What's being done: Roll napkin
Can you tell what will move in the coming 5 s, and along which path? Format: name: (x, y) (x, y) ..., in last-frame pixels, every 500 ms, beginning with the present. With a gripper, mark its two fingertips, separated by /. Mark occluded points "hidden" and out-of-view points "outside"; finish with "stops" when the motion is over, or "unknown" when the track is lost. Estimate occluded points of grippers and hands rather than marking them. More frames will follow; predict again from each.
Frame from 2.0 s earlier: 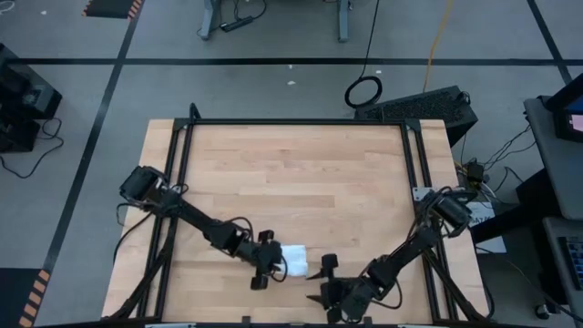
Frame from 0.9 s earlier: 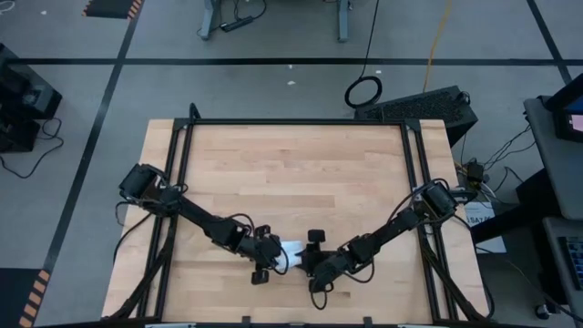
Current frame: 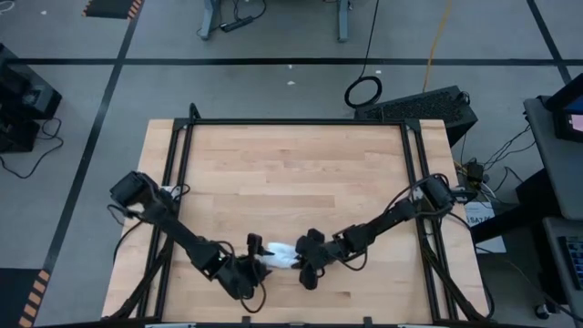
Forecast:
white cloth napkin: (281, 255) (281, 260) (281, 262) (282, 263) (282, 264) (282, 266) (281, 269) (278, 270) (277, 267) (276, 263) (278, 261)
robot's left gripper: (275, 254)/(272, 270) (275, 257)/(272, 269) (272, 267)/(271, 269) (272, 266)/(272, 269) (272, 267)/(271, 270) (270, 267)/(269, 270) (267, 273)/(267, 276) (256, 264)/(254, 277) (271, 270)/(268, 284) (270, 262)/(270, 267) (272, 257)/(272, 261)
robot's right gripper: (296, 266)/(297, 262) (294, 269)/(295, 266) (295, 272)/(295, 266) (303, 282)/(301, 269) (296, 277)/(294, 266) (291, 271)/(290, 265) (291, 273)/(291, 273) (291, 270)/(291, 270) (290, 266)/(290, 266) stops

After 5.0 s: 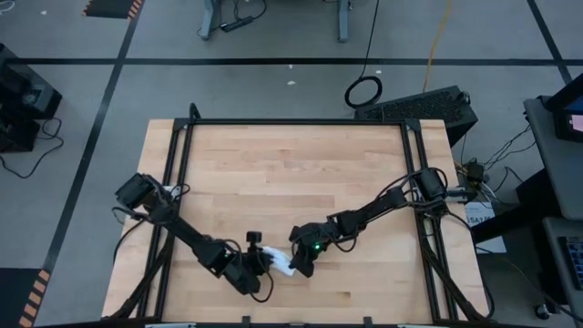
white cloth napkin: (278, 261) (284, 256) (287, 253) (287, 254) (285, 255) (283, 256) stops
robot's left gripper: (272, 257)/(272, 261) (276, 254)/(276, 258) (280, 251)/(281, 255) (278, 256)/(278, 260) (275, 253)/(275, 257) (273, 252)/(273, 256) (270, 250)/(269, 254) (272, 254)/(271, 258) (270, 259)/(269, 263) (278, 235)/(278, 240) (284, 217)/(283, 221)
robot's right gripper: (290, 265)/(291, 263) (298, 253)/(300, 248) (290, 258)/(290, 257) (285, 251)/(286, 251) (285, 254)/(285, 254) (285, 256)/(285, 256) (285, 258)/(285, 258) (283, 256)/(283, 256) (291, 264)/(291, 264) (321, 231)/(321, 231) (339, 216)/(339, 216)

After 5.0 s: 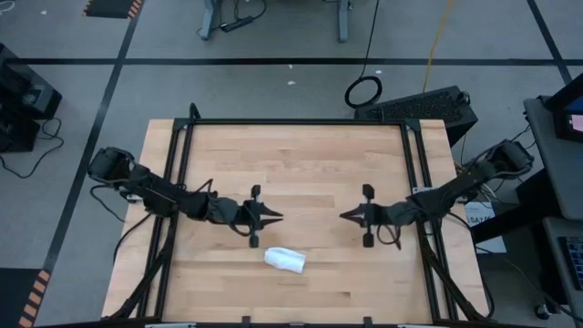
robot's left gripper: (284, 217)/(283, 221) (275, 214)/(275, 214) (253, 210)/(253, 210) (248, 210)/(248, 210) (243, 208)/(243, 208) (240, 207)/(240, 207) (239, 208)/(239, 208) (239, 206)/(239, 206) (236, 198)/(236, 198) (232, 195)/(232, 195) (230, 191)/(230, 192)
robot's right gripper: (339, 216)/(339, 216) (348, 209)/(348, 209) (347, 200)/(347, 200) (349, 200)/(349, 200) (357, 204)/(357, 204) (364, 199)/(364, 199) stops

